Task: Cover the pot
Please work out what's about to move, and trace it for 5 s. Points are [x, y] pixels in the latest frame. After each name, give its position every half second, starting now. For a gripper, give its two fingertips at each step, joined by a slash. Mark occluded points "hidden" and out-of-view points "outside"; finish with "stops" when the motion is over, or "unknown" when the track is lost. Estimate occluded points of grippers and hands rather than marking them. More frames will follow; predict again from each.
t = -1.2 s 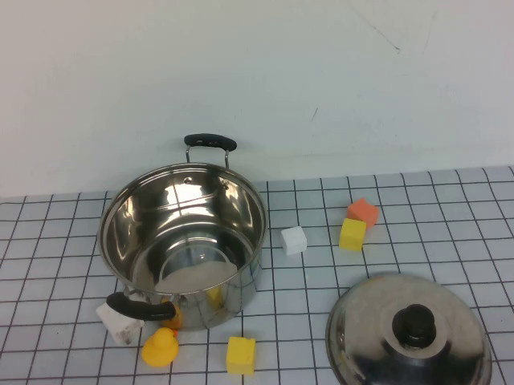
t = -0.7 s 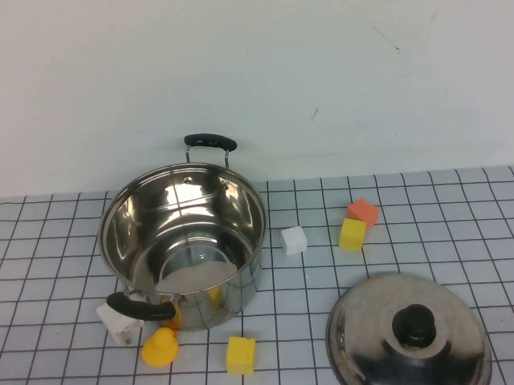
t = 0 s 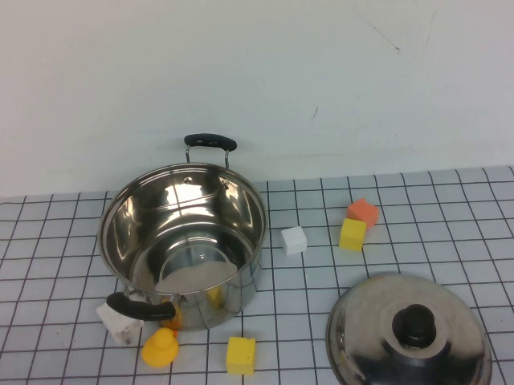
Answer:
steel pot lid with black knob: [409, 337] [409, 337] [409, 337] [409, 337] [409, 337] [409, 337] [409, 337] [411, 339] [414, 342] [399, 279] [284, 181]
robot's right gripper: outside outside outside outside outside [446, 259]/[487, 237] [401, 318]/[436, 301] [403, 339]/[437, 324] [409, 339]/[436, 327] [422, 267]/[446, 255] [275, 152]/[296, 128]

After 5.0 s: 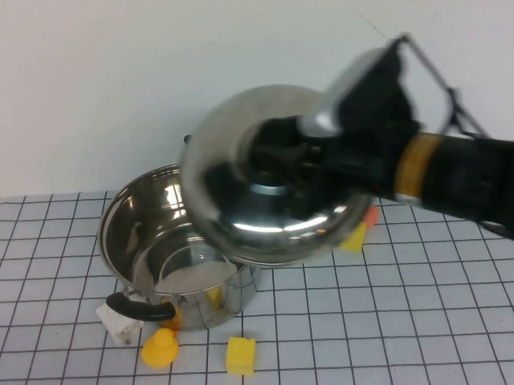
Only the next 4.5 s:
steel pot lid with black knob: [276, 175] [187, 197] [182, 214] [182, 223] stops
robot's right gripper: [262, 151]/[283, 128] [169, 175]/[188, 157] [161, 186]/[180, 169] [163, 199]/[182, 183] [156, 199]/[183, 175] [183, 104]/[200, 84] [417, 169]/[425, 160] outside outside outside

